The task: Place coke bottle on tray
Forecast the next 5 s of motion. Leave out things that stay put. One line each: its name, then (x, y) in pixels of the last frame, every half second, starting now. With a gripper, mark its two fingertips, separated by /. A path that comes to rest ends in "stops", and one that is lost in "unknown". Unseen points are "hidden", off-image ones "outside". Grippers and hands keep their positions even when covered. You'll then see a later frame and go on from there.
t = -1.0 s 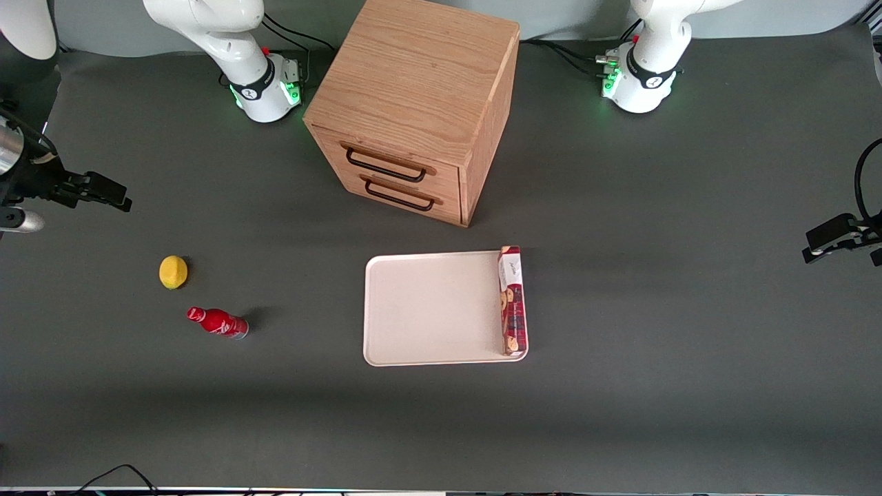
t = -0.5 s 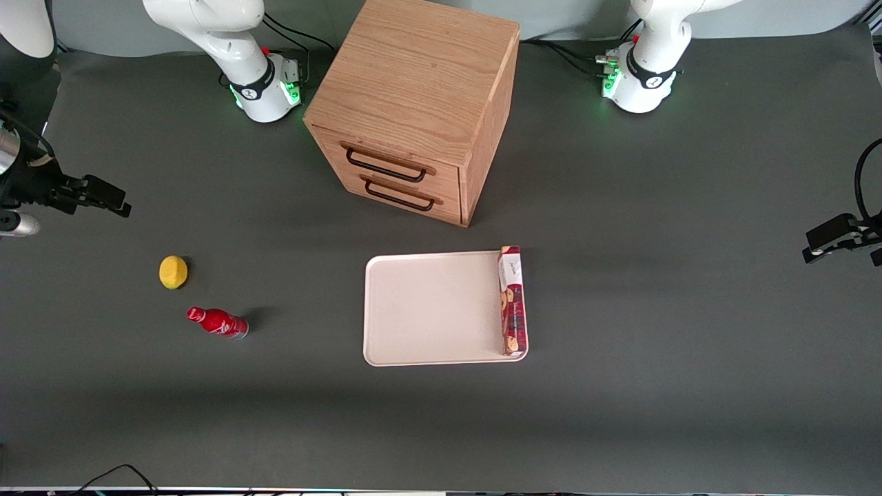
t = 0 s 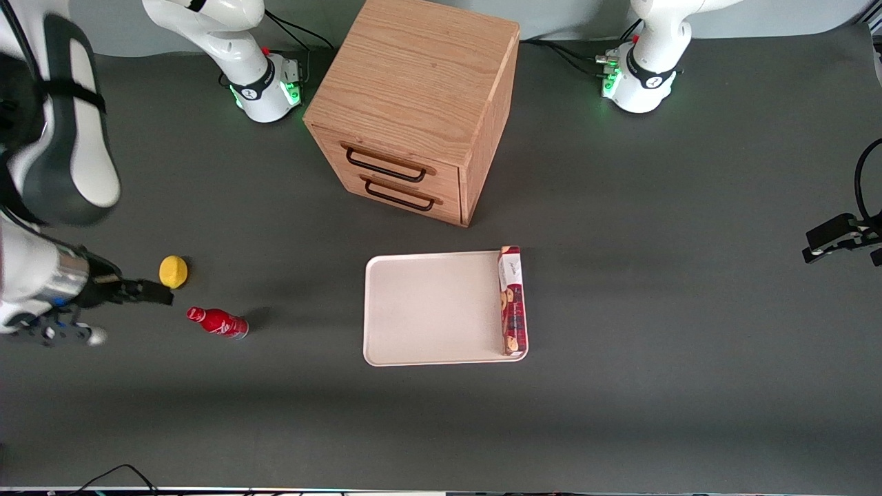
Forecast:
red coke bottle: (220, 322) (220, 322) (220, 322) (216, 316) (208, 304) (248, 288) (346, 306) (378, 314) stops
gripper: (126, 299)/(171, 301) (168, 323)/(208, 324) (180, 318)/(217, 320) (197, 316)/(211, 317) (173, 309)/(189, 309) (219, 273)/(236, 272) (324, 295)/(339, 300) (364, 304)/(378, 309) (321, 304)/(357, 316) (122, 230)/(177, 242) (92, 207)/(139, 217)

